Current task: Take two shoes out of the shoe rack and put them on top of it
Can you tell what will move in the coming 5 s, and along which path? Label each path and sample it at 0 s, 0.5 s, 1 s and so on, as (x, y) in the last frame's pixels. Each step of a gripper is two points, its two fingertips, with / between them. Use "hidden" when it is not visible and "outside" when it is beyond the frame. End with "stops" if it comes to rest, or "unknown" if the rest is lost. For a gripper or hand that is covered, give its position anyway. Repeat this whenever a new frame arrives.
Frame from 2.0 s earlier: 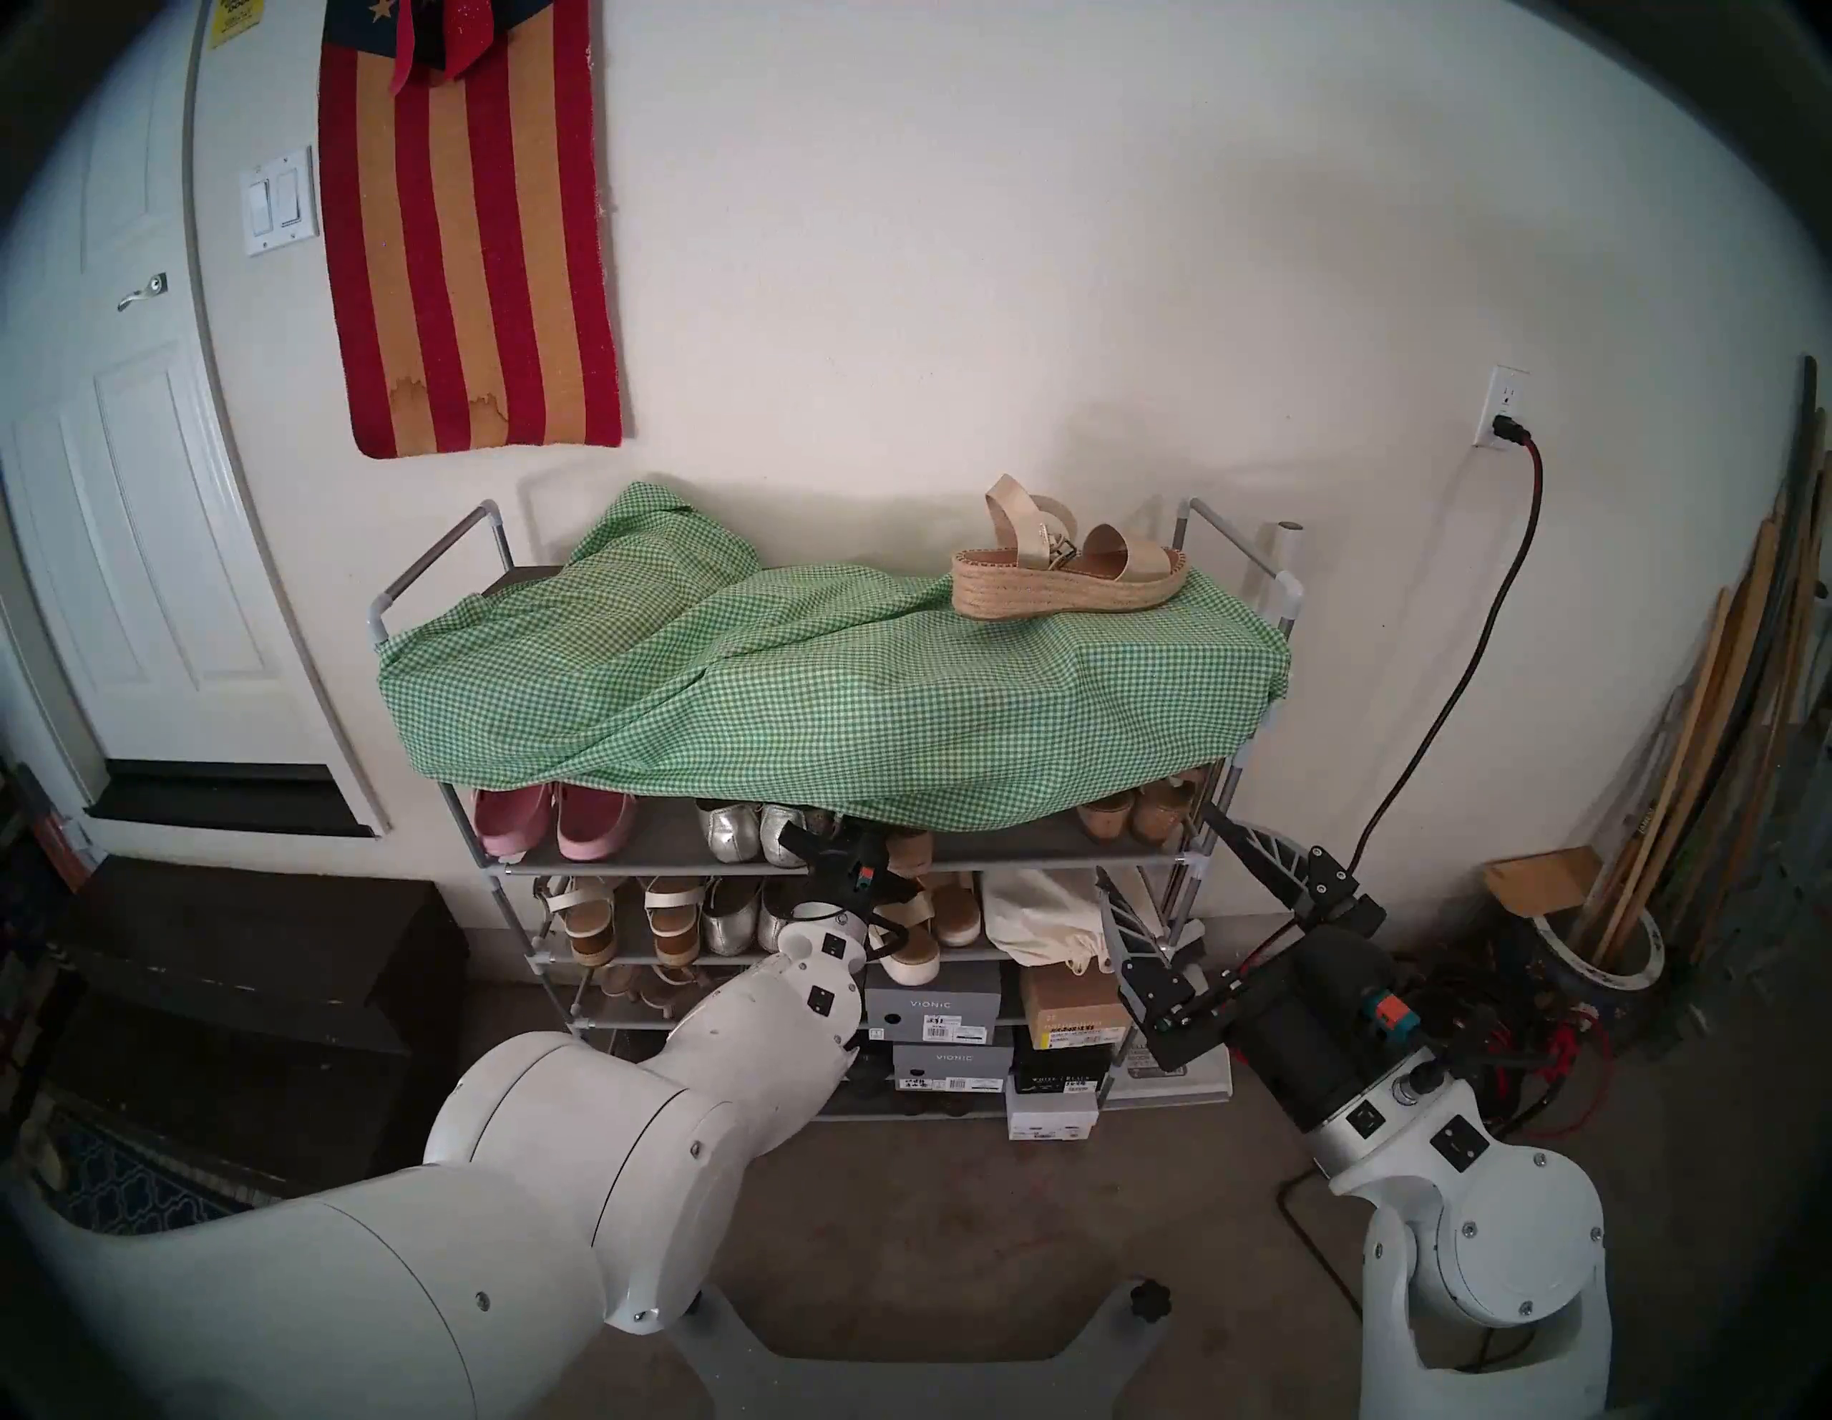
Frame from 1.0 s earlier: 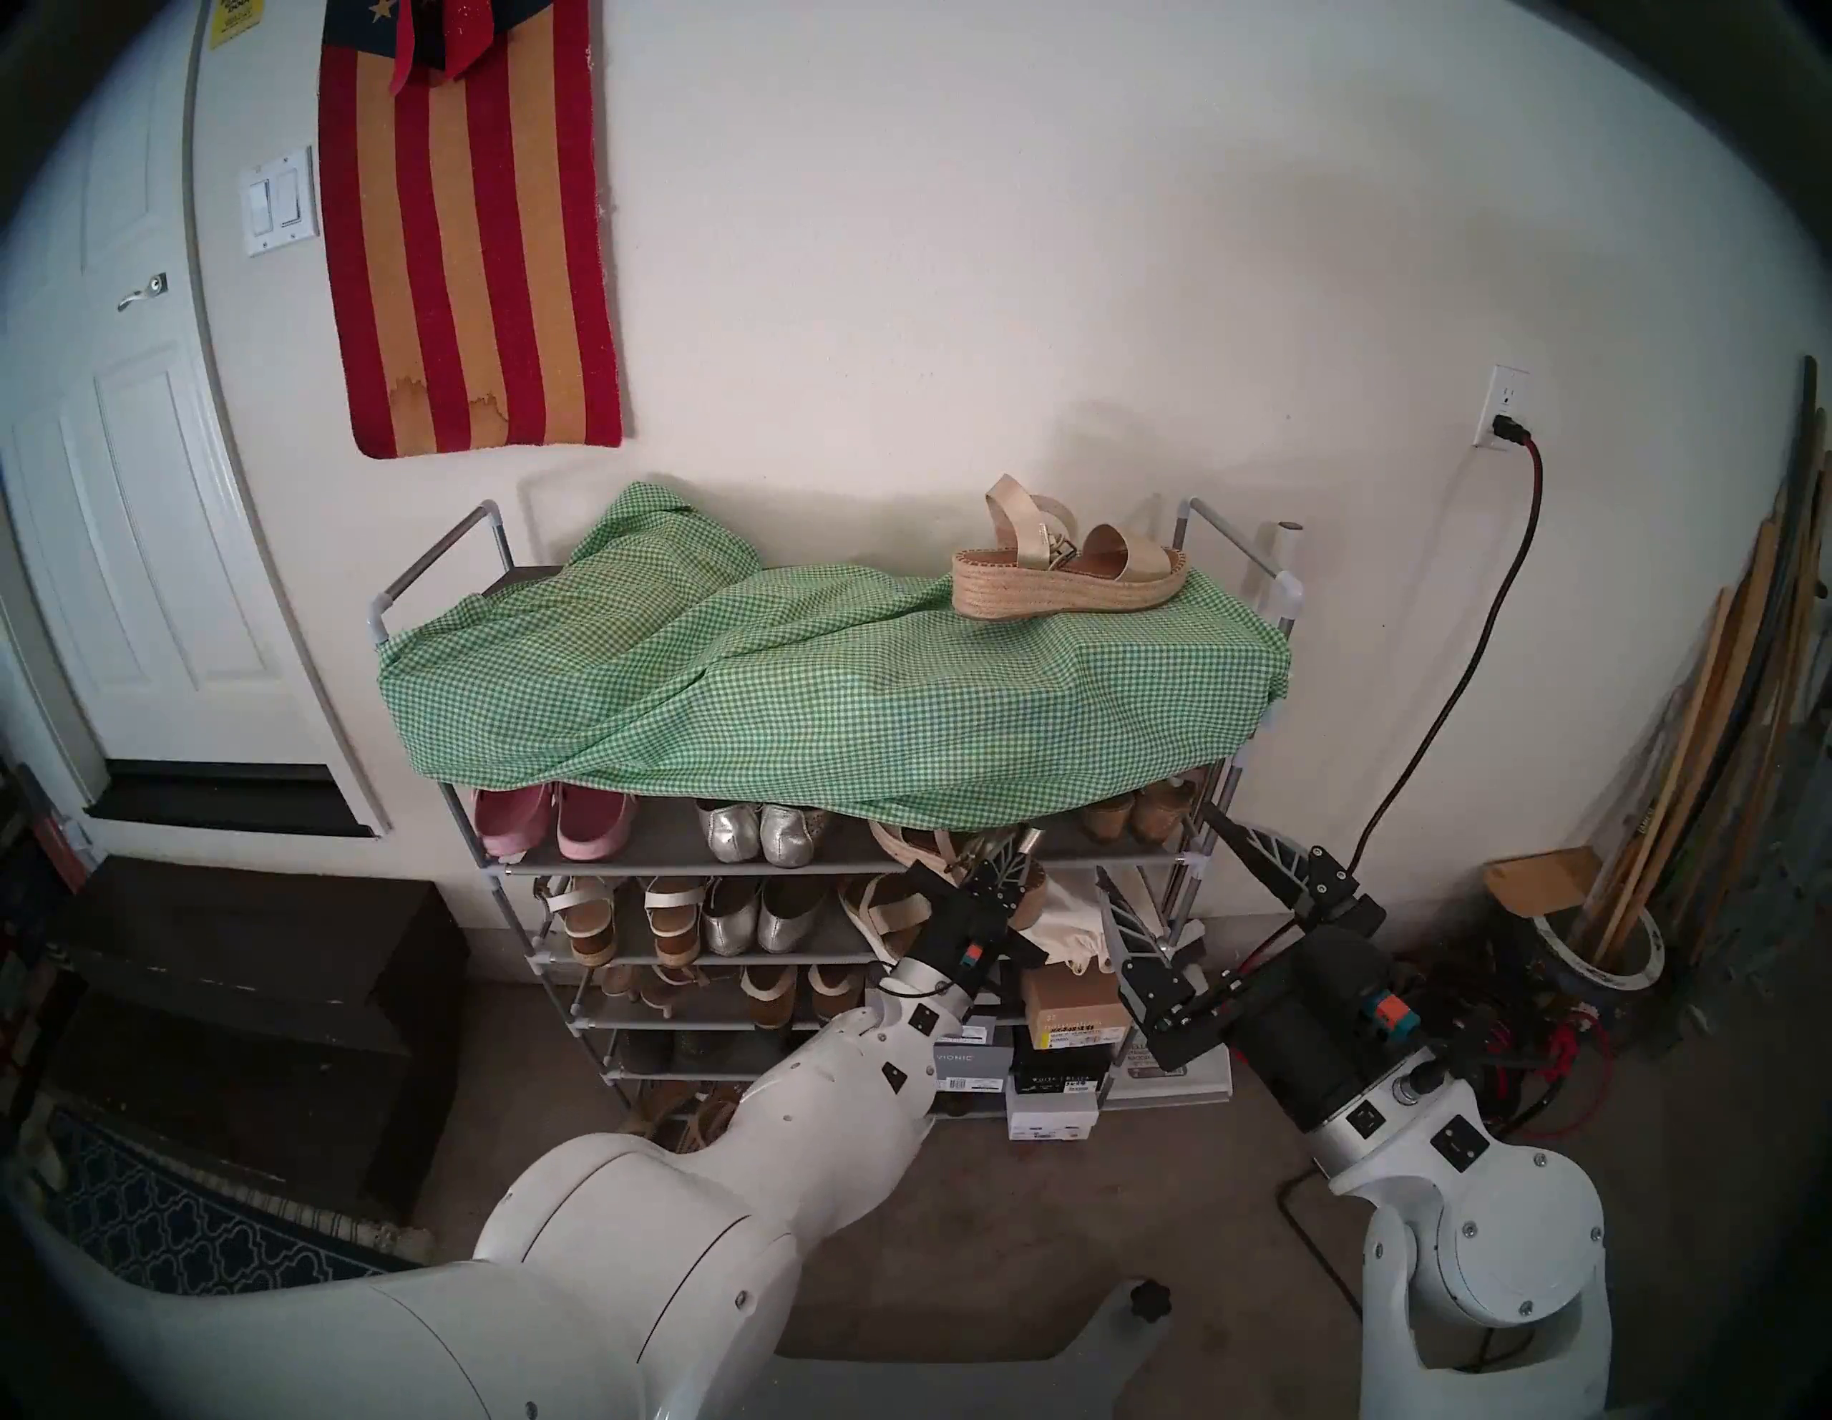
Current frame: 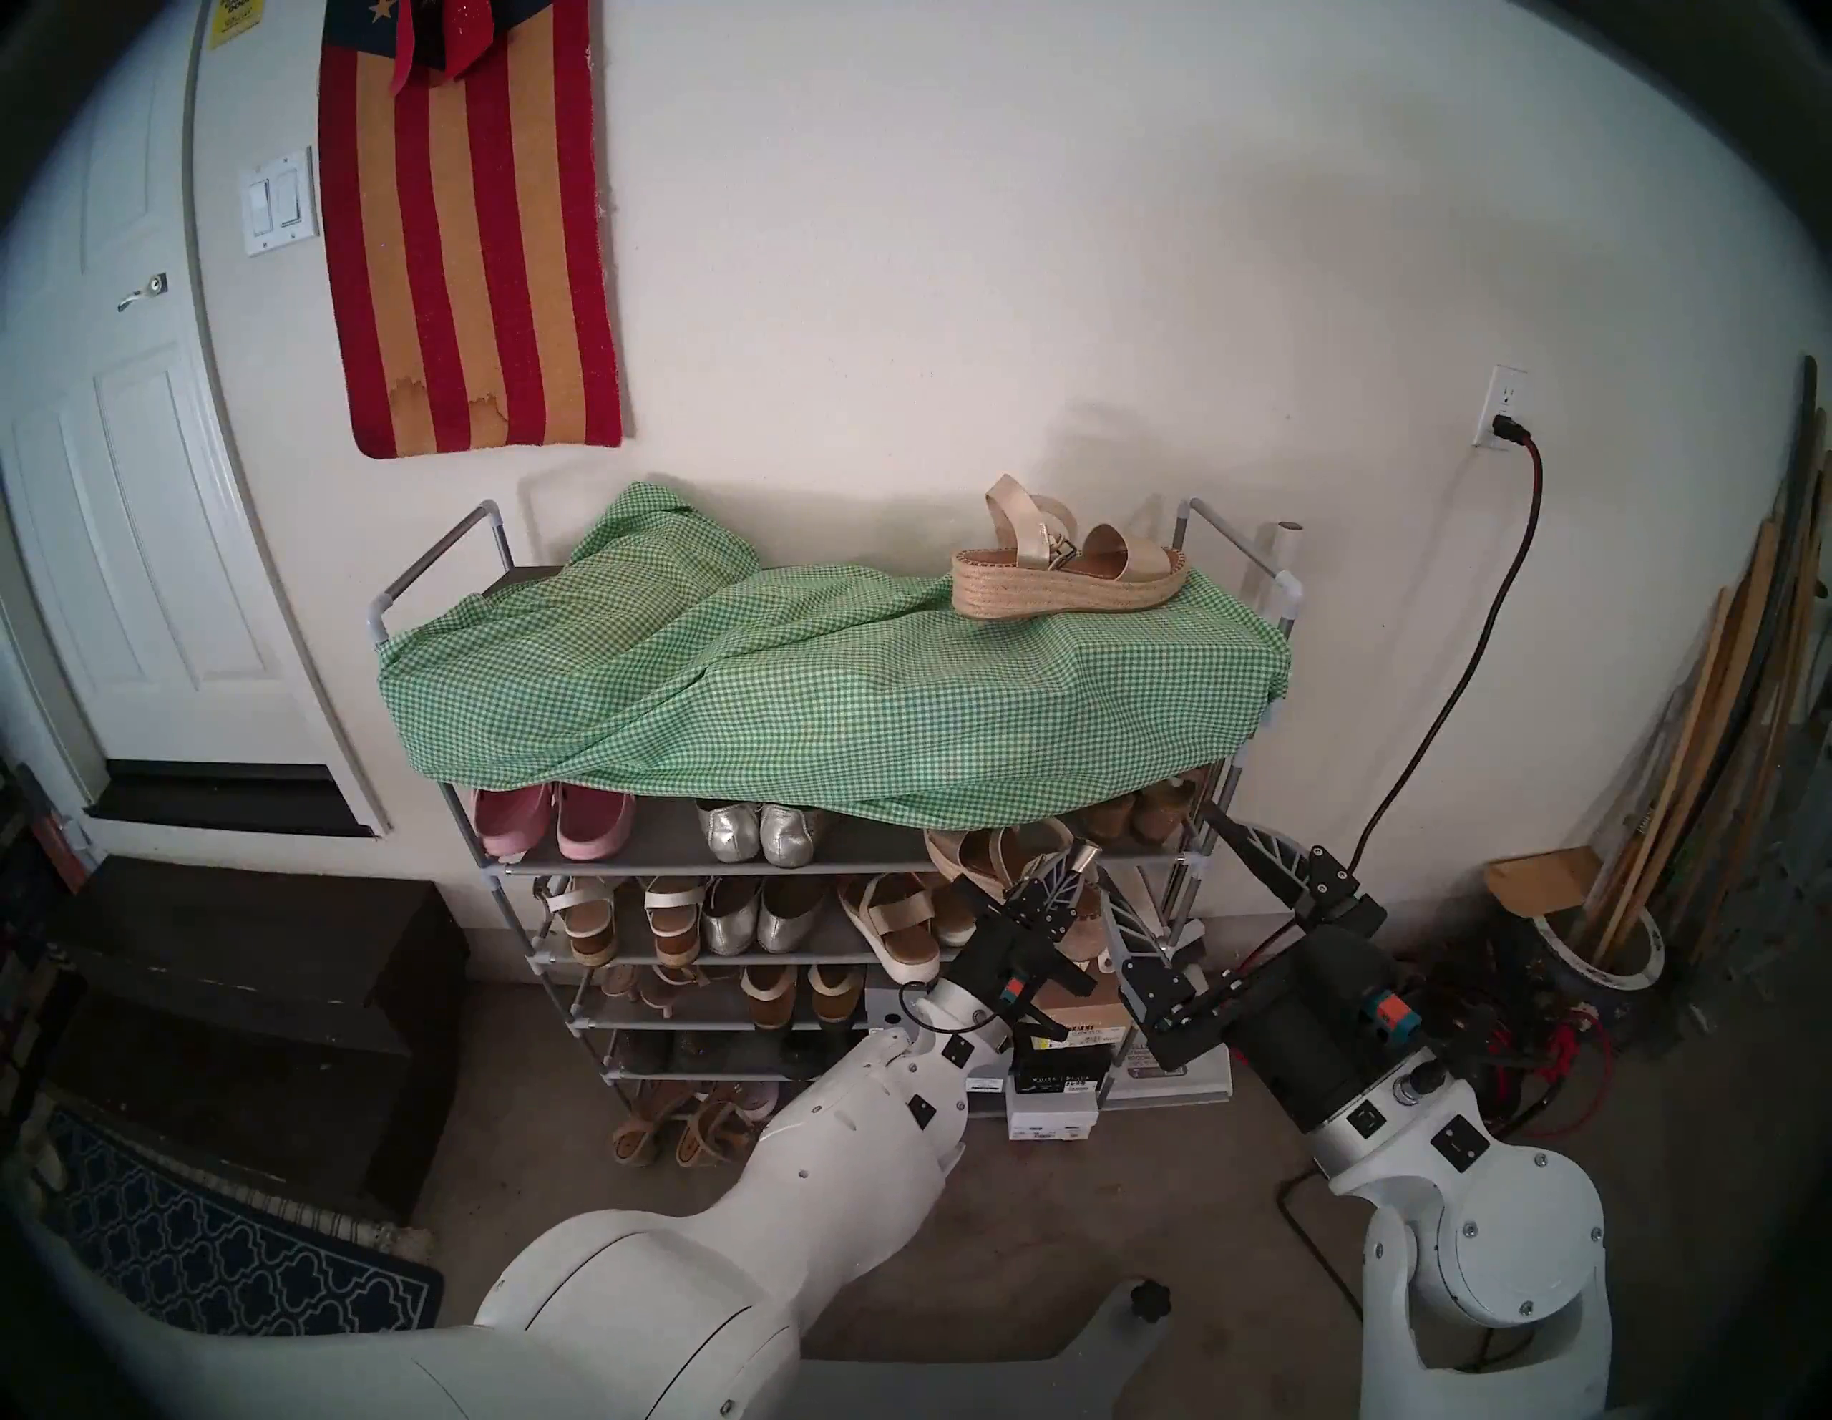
beige wedge sandal: (1013, 882) (1022, 893) (987, 870) (951, 847) (916, 824) (907, 869) (899, 914) (890, 959) (876, 857) (831, 738) (779, 661)
left gripper: (1082, 842)/(1094, 850) (1062, 845)/(1073, 853) (1006, 810)/(1018, 819) (949, 776)/(963, 784) (893, 742)/(907, 750) (886, 782)/(900, 791) (880, 822)/(892, 832) (873, 862)/(884, 873) (848, 742)/(860, 755) (788, 593)/(803, 607) (728, 496)/(743, 509)

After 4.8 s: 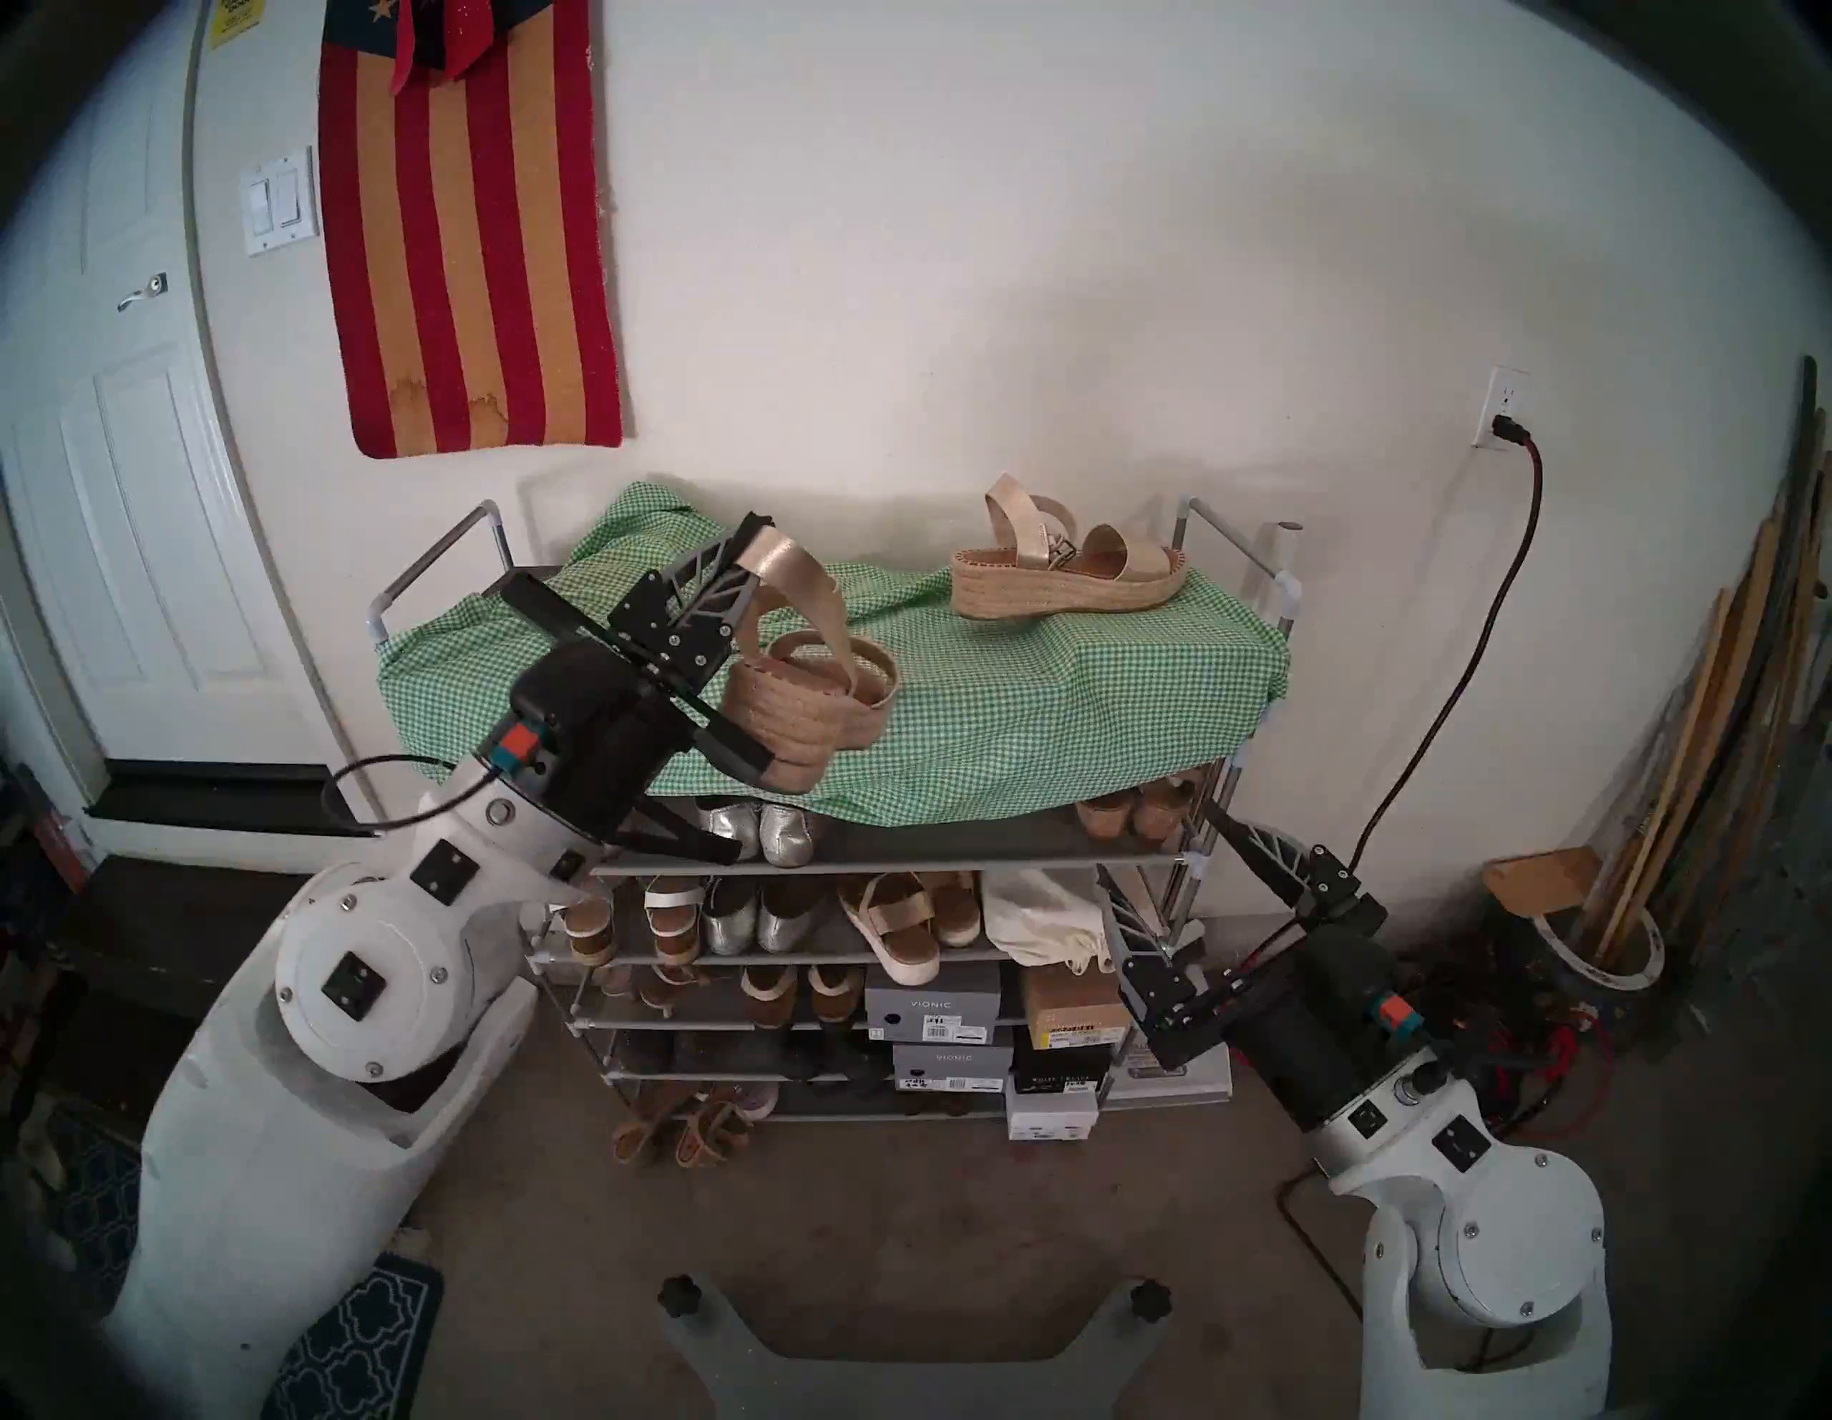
beige wedge sandal: (801, 681) (744, 630) (678, 551) (649, 526) (687, 547) (716, 550) (766, 568) (757, 586) (758, 583) (756, 582) (743, 572)
left gripper: (756, 515)/(770, 530) (687, 467)/(701, 478) (610, 392)/(622, 404) (601, 366)/(615, 377) (654, 400)/(668, 408) (704, 409)/(719, 418) (811, 482)/(824, 487) (848, 535)/(859, 538) (837, 534)/(849, 537) (819, 530)/(833, 533) (800, 534)/(827, 538)

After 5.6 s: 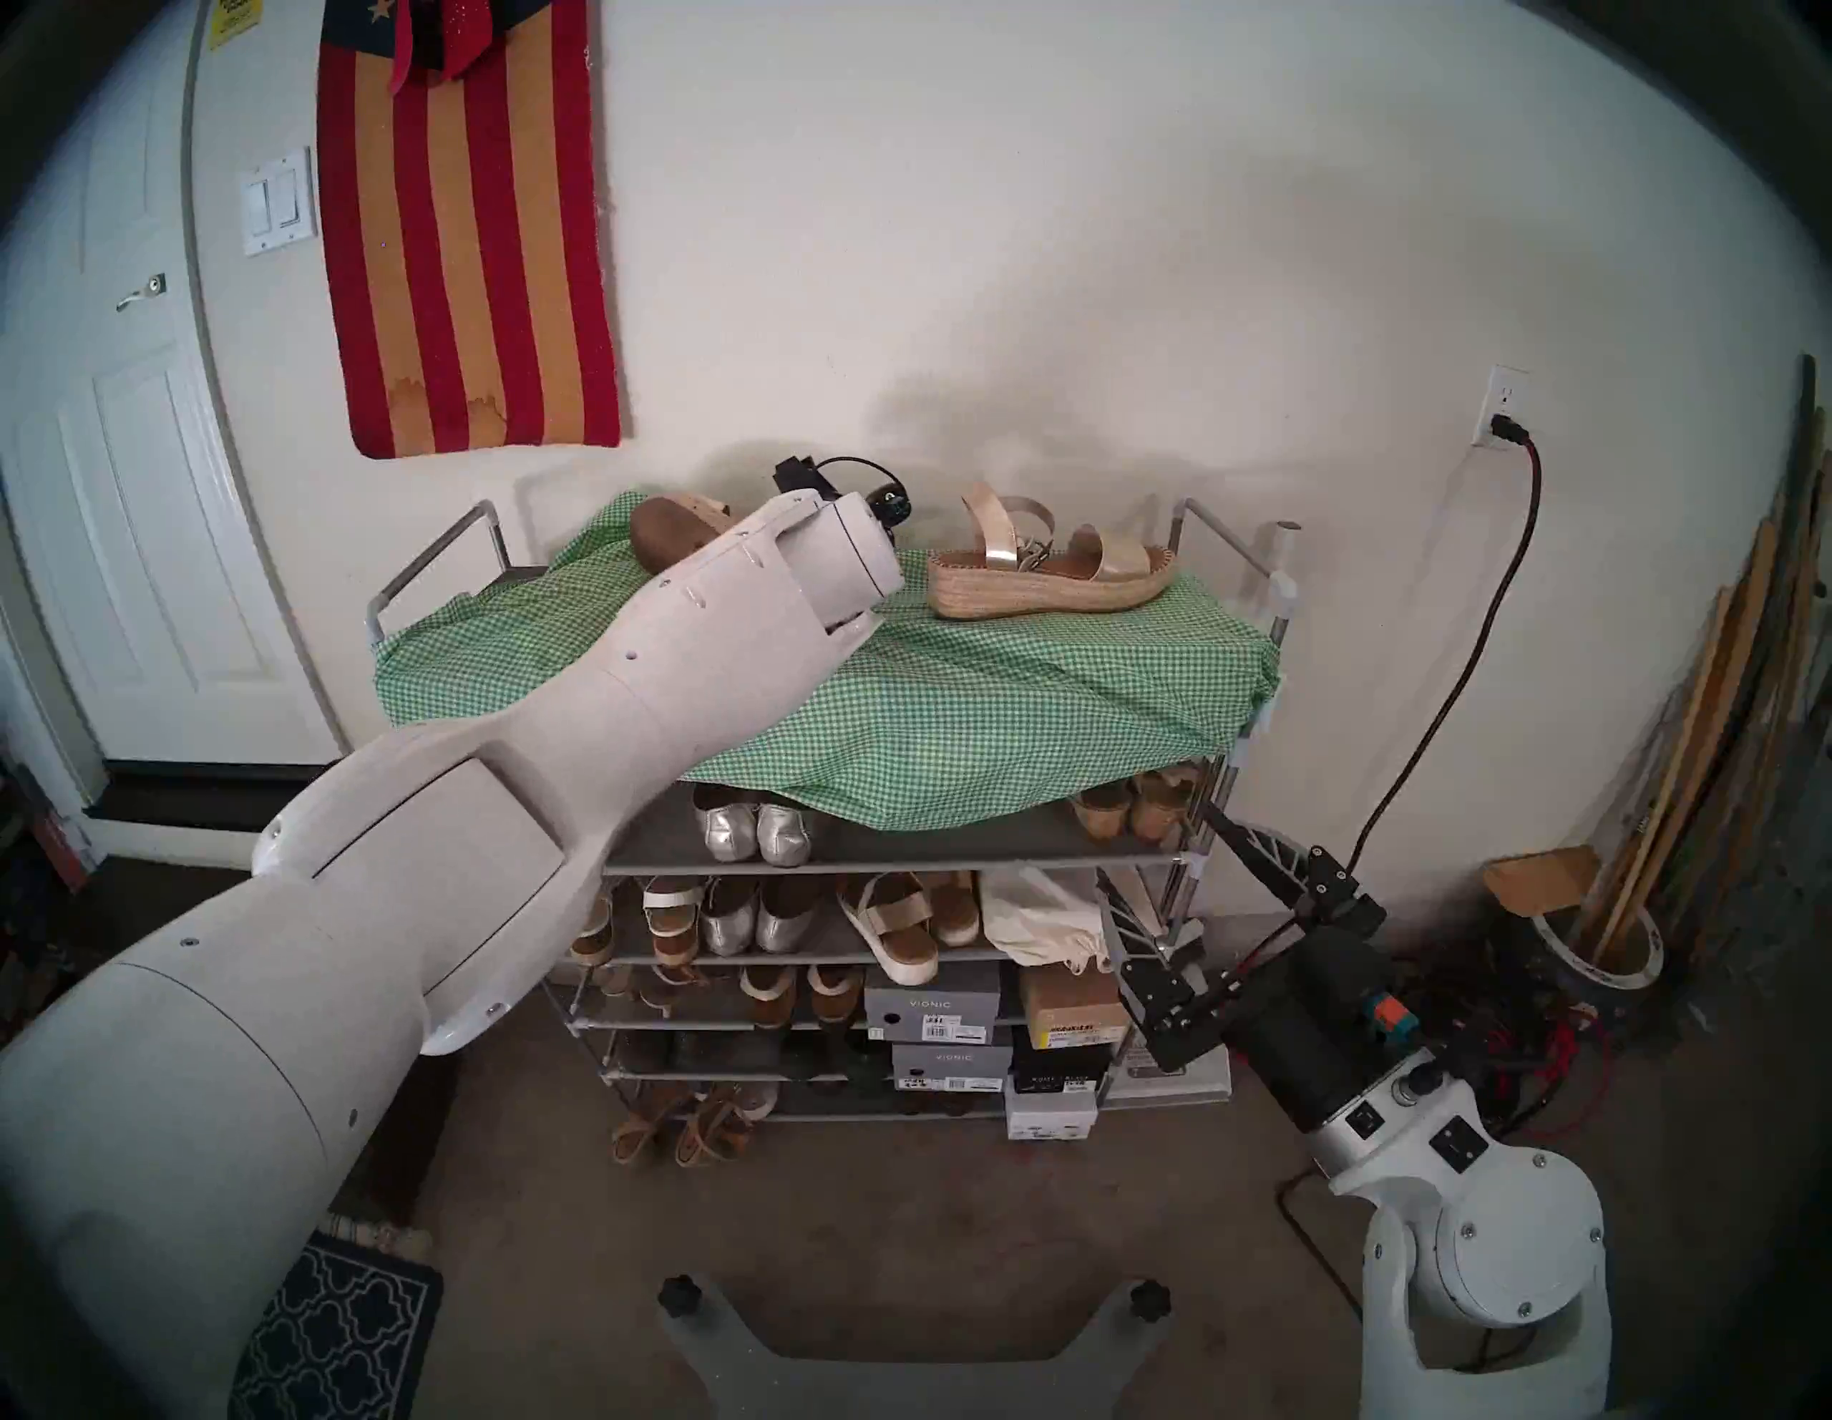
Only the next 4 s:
left gripper: (767, 544)/(821, 550) (746, 547)/(801, 565) (725, 550)/(781, 580) (704, 553)/(761, 596) (647, 588)/(702, 648) (590, 623)/(643, 700) (532, 658)/(584, 753) stops

